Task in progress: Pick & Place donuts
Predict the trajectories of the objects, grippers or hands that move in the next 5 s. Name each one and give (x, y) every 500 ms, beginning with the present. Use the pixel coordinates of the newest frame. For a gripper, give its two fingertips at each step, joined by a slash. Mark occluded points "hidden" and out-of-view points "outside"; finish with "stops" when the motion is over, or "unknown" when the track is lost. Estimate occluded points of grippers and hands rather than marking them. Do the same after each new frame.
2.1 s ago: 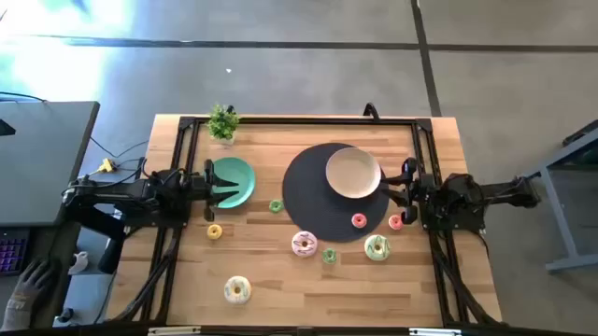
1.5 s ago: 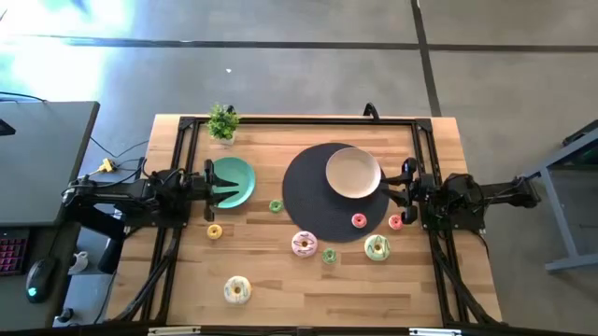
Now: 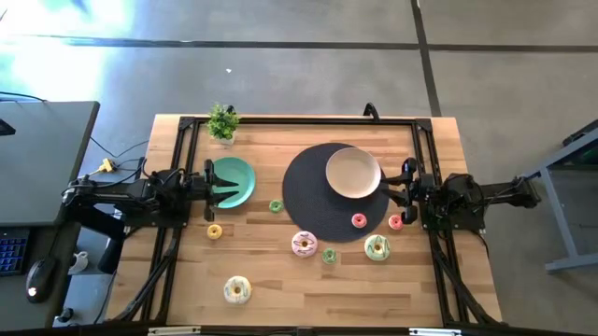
robot's left gripper: (238, 186)/(239, 192) (238, 186)/(239, 192) (238, 186)/(239, 192) (238, 184)/(239, 191) (238, 185)/(239, 192) (237, 181)/(238, 187) (236, 171)/(237, 177) (255, 180)/(255, 188) (286, 201)/(287, 214) (303, 226)/(303, 238) (305, 231)/(306, 241)
robot's right gripper: (380, 188)/(380, 181) (380, 188)/(380, 181) (380, 188)/(380, 181) (380, 188)/(380, 181) (380, 188)/(380, 181) (382, 187)/(382, 179) (384, 190)/(383, 183) (382, 185)/(382, 177) (374, 181)/(375, 174) (368, 186)/(369, 179) (368, 187)/(369, 180)

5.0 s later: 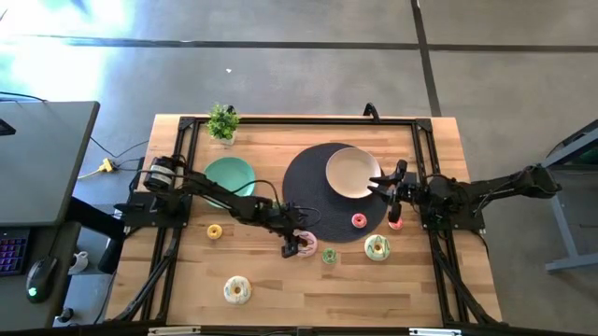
large pink striped donut: (305, 244) (281, 206) (255, 180) (238, 173) (235, 172) (233, 172) hidden hidden hidden hidden hidden
robot's left gripper: (305, 231)/(306, 241) (297, 219)/(297, 220) (245, 173)/(246, 174) (234, 171)/(236, 172) (229, 163)/(237, 169) (250, 159)/(256, 169) (257, 172)/(261, 184) stops
robot's right gripper: (368, 187)/(369, 180) (368, 186)/(369, 180) (368, 186)/(369, 180) (368, 186)/(369, 179) (370, 184)/(371, 178) (350, 198)/(350, 191) (374, 245)/(374, 238) (374, 244)/(375, 237) (377, 236)/(377, 229) (377, 238)/(377, 230) (379, 245)/(379, 234)

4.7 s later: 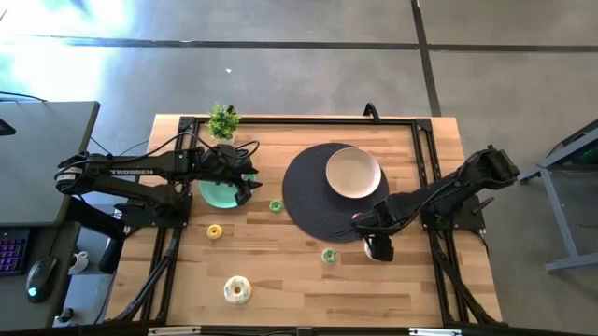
large green striped donut: (377, 247) (377, 246) (331, 225) (263, 188) (241, 182) stops
robot's left gripper: (258, 173)/(262, 184) (258, 173)/(262, 185) (257, 162)/(261, 174) (228, 130)/(235, 144) (222, 136)/(228, 149) (223, 139)/(229, 152) (220, 159)/(227, 169) (229, 193)/(232, 203) (241, 241)/(235, 255) (241, 278)/(237, 292) (242, 269)/(239, 283)
robot's right gripper: (378, 243)/(378, 232) (377, 245)/(378, 235) (342, 230)/(343, 229) (259, 177)/(259, 176) (242, 179)/(243, 178) (239, 181)/(241, 175) (241, 180)/(244, 171) (249, 179)/(251, 170) (286, 176)/(288, 166) stops

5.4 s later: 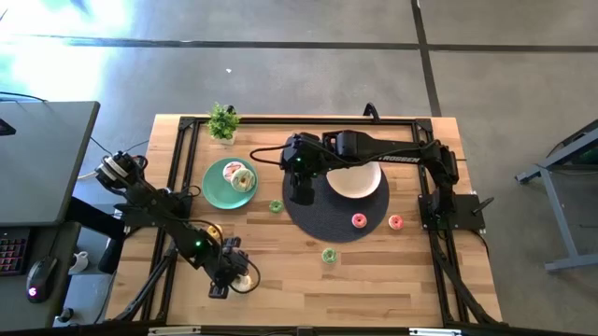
large white sprinkled donut: (238, 281) (236, 231) (226, 189) (223, 186) hidden hidden (221, 190) stops
robot's left gripper: (240, 273)/(239, 276) (235, 220)/(235, 220) (218, 186)/(218, 187) (213, 179)/(219, 184) (231, 186)/(235, 196) (236, 190)/(239, 198) (234, 183)/(237, 189) stops
robot's right gripper: (288, 180)/(290, 170) (289, 180)/(290, 170) (289, 180)/(290, 170) (289, 180)/(291, 170) (290, 180)/(291, 170) (282, 207)/(282, 198) (274, 212)/(274, 204) (278, 212)/(279, 206) (304, 185)/(304, 184) (351, 163)/(351, 163) (359, 164)/(361, 161)

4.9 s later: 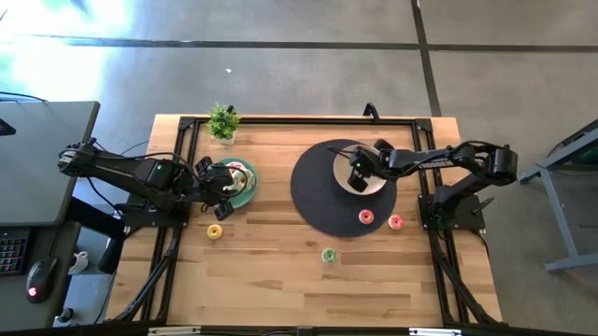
robot's right gripper: (360, 164)/(361, 163) (350, 165)/(353, 158) (364, 214)/(366, 207) (369, 221)/(371, 215) (365, 218)/(368, 212) (364, 215)/(368, 210) (364, 217)/(367, 213) (362, 184)/(363, 183) (371, 173)/(371, 173) (367, 169)/(373, 165) (367, 170)/(372, 165)

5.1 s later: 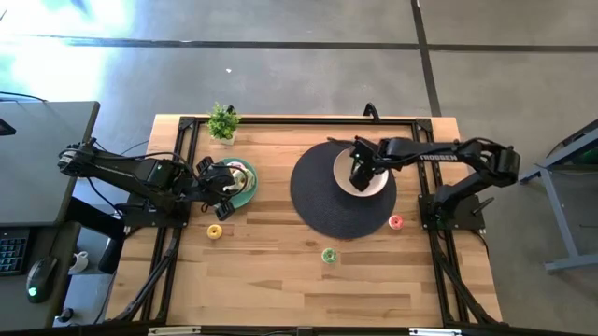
robot's left gripper: (236, 183)/(239, 190) (256, 172)/(260, 178) (310, 170)/(312, 175) (338, 168)/(340, 174) (342, 172)/(344, 177) (342, 169)/(345, 174) (325, 166)/(325, 173) (298, 161)/(298, 169) (294, 162)/(294, 169) (275, 148)/(275, 156) (266, 148)/(266, 156)
robot's right gripper: (363, 172)/(368, 166) (360, 167)/(365, 162) (355, 173)/(359, 169) (348, 178)/(352, 173) (344, 177)/(347, 171) (351, 172)/(355, 166) (389, 220)/(392, 215) (394, 224)/(400, 217) (391, 224)/(395, 222) (370, 207)/(370, 207) (365, 168)/(365, 168)

